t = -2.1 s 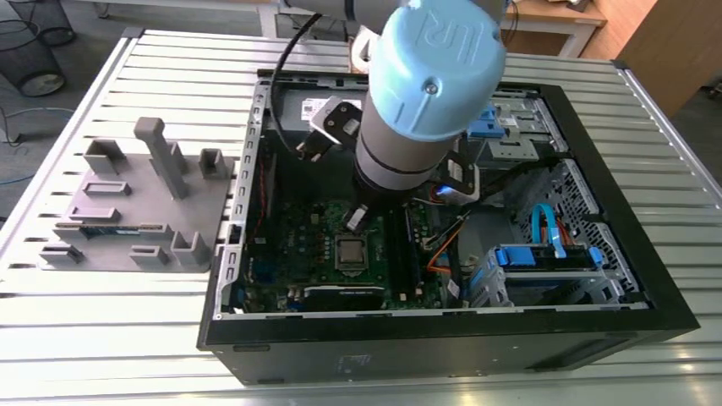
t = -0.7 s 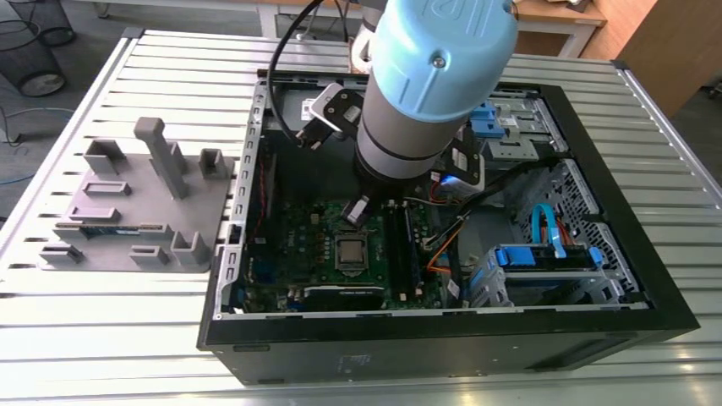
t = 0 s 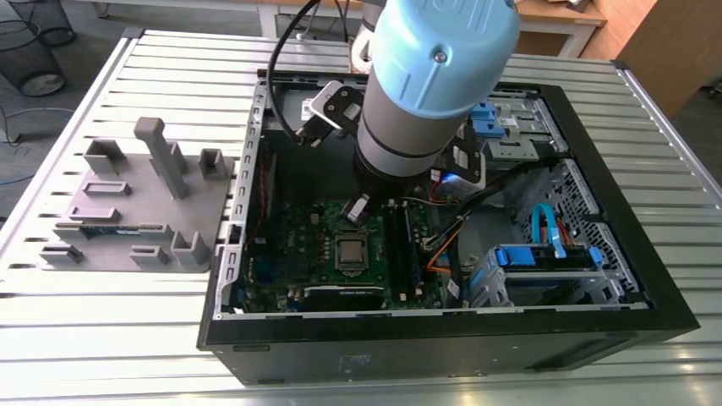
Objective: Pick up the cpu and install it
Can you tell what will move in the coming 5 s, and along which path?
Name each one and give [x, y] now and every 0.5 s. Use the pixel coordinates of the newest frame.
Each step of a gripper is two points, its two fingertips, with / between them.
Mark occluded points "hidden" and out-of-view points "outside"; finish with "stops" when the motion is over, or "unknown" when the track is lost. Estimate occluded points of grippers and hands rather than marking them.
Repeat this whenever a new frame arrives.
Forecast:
gripper: [375, 205]/[375, 205] [375, 205]/[375, 205] [375, 205]/[375, 205] [375, 213]/[375, 214] [376, 216]/[375, 216] [377, 217]/[377, 217] stops

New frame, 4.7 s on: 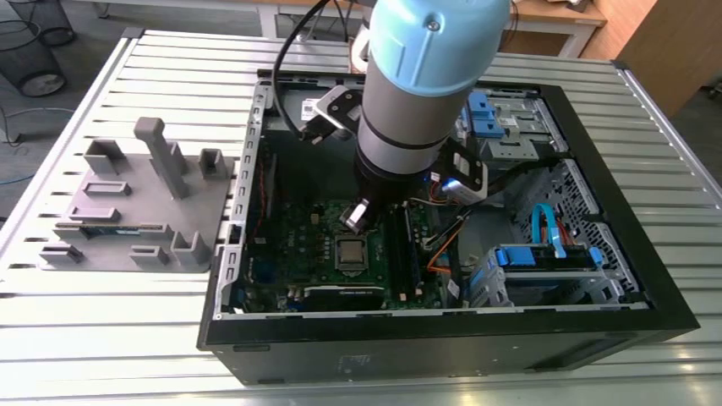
gripper: [378, 221]/[378, 221] [378, 222]/[377, 222] [377, 222]/[377, 223] [376, 224]/[376, 224] [375, 226]/[374, 226] [374, 229]/[374, 229] [374, 232]/[374, 233] [374, 235]/[374, 235] stops

